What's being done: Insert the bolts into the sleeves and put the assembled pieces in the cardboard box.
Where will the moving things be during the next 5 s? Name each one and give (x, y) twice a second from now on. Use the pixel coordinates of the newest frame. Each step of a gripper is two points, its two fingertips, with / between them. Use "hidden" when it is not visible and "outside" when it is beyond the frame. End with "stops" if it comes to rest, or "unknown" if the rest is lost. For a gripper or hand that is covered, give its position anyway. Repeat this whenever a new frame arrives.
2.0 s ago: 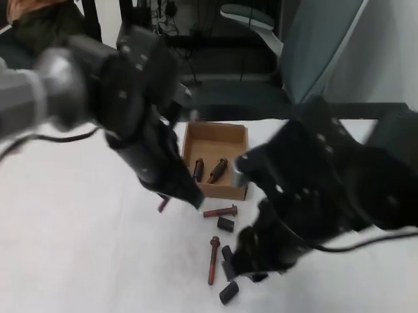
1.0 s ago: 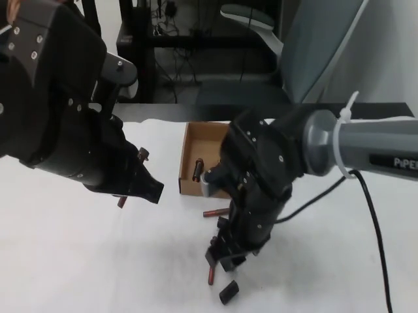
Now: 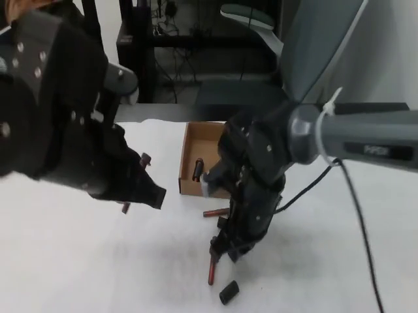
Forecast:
long rusty bolt: (135, 183) (156, 132) (178, 120) (197, 116) (200, 96) (205, 93) (211, 96) (217, 99) (219, 108) (221, 121) hidden
black sleeve: hidden (231, 197) (221, 210) (212, 200) (213, 178) (216, 167) (219, 159) (221, 150) (221, 146) hidden hidden
left gripper: (135, 173)/(141, 177) (152, 124)/(161, 126) (174, 112)/(184, 116) (193, 109)/(203, 114) (196, 89)/(206, 93) (200, 87)/(211, 90) (206, 90)/(217, 93) (212, 93)/(223, 97) (214, 101)/(226, 105) (215, 113)/(234, 121) (202, 108)/(236, 126)
right gripper: (234, 256)/(228, 243) (230, 211)/(236, 198) (218, 224)/(226, 210) (207, 217)/(216, 202) (207, 195)/(217, 179) (210, 183)/(221, 168) (214, 174)/(224, 160) (217, 165)/(227, 152) (216, 161)/(226, 148) (216, 164)/(227, 149) (219, 158)/(229, 146)

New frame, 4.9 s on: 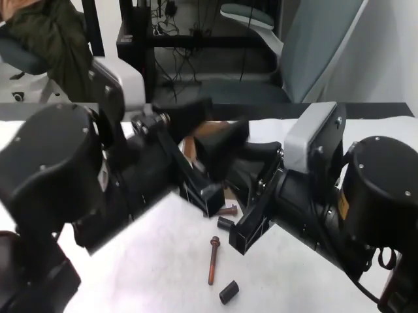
long rusty bolt: hidden (229, 193) (236, 207) (240, 216) (240, 216) (240, 216) (240, 216) (240, 215) (238, 223) (236, 232) (204, 216)
black sleeve: hidden (223, 231) (241, 229) (253, 227) (253, 227) (253, 227) (253, 227) (253, 225) (250, 228) (246, 236) (213, 222)
long rusty bolt: (213, 260) (213, 260) (190, 269) (174, 275) stops
black sleeve: (225, 224) (225, 224) (226, 221) (226, 219) (226, 219) (226, 219) (226, 219) (226, 219) (226, 229) (225, 239) (211, 252)
left gripper: (206, 107)/(244, 128) (185, 112)/(202, 121) (174, 140)/(181, 146) (171, 165)/(177, 171) (169, 175)/(175, 181) (168, 177)/(175, 182) (168, 178)/(174, 183) (167, 179)/(174, 184) (168, 176)/(174, 181) (168, 176)/(174, 181) (166, 189)/(172, 195)
right gripper: (217, 163)/(227, 150) (229, 140)/(236, 129) (231, 109)/(236, 98) (247, 134)/(252, 118) (278, 198)/(284, 177) (270, 210)/(277, 190) (263, 223)/(269, 203) (255, 230)/(261, 217) (249, 233)/(255, 221) (243, 242)/(250, 229) (208, 226)/(216, 215)

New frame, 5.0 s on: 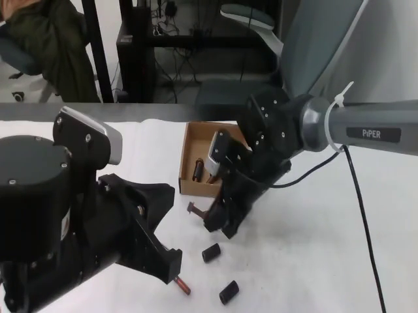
long rusty bolt: (204, 216) (191, 130) (227, 104) (231, 127) (227, 161) (227, 167) stops
black sleeve: (213, 222) hidden hidden hidden (230, 171) stops
left gripper: (166, 189)/(172, 195) (166, 189)/(172, 195) (166, 190)/(172, 196) (167, 187)/(173, 193) (169, 184)/(175, 190) (169, 186)/(175, 192) (169, 192)/(174, 197) (177, 215)/(187, 214) (188, 242)/(203, 233) (199, 268)/(219, 251) (201, 267)/(217, 253)
right gripper: (208, 226)/(216, 215) (187, 121)/(193, 112) (223, 104)/(231, 96) (223, 123)/(233, 114) (215, 150)/(226, 139) (224, 123)/(234, 111) (264, 175)/(255, 149) (280, 201)/(274, 172) (287, 214)/(289, 189) (293, 228)/(305, 206) (293, 230)/(306, 208)

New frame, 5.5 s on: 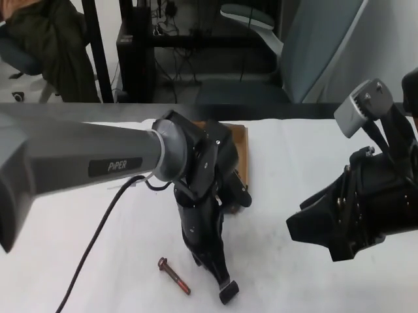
long rusty bolt: (174, 275) (174, 275) (174, 275) (174, 275) (174, 275) (175, 261) (175, 185) (173, 66) (126, 83) (93, 114) (102, 113)
black sleeve: hidden hidden (95, 151) (19, 151) (10, 153) (12, 151) (34, 168) (78, 190) (98, 199) (110, 197) (115, 178)
left gripper: (200, 260)/(212, 251) (165, 168)/(176, 163) (88, 159)/(102, 166) (16, 165)/(35, 169) (7, 168)/(27, 171) (9, 165)/(29, 169) (30, 180)/(48, 186) (74, 201)/(91, 207) (92, 208)/(110, 215) (104, 203)/(121, 211) (110, 184)/(126, 192)
right gripper: (291, 230)/(304, 207) (289, 235)/(300, 210) (225, 252)/(235, 228) (179, 272)/(198, 263) (166, 279)/(179, 266) (171, 265)/(179, 257) (172, 186)/(180, 180) (171, 66)/(177, 57) (120, 80)/(128, 68) (83, 110)/(93, 96) (91, 110)/(102, 95)

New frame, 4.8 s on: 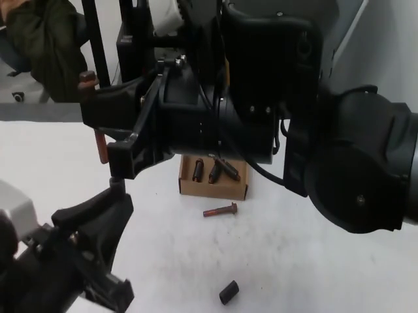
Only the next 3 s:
long rusty bolt: (96, 117) (112, 108) (108, 99) (101, 107) (102, 120) hidden (131, 158)
black sleeve: (118, 188) (112, 162) (112, 162) (112, 162) (108, 154) hidden (129, 147)
left gripper: (112, 194)/(127, 201) (107, 170)/(124, 178) (107, 170)/(125, 179) (108, 171)/(125, 179) (102, 161)/(118, 170) (100, 161)/(116, 170) (123, 149)/(138, 158)
right gripper: (85, 112)/(95, 97) (101, 106)/(111, 91) (97, 94)/(108, 80) (91, 103)/(102, 88) (90, 117)/(103, 101) (74, 134)/(106, 104) (128, 83)/(160, 52)

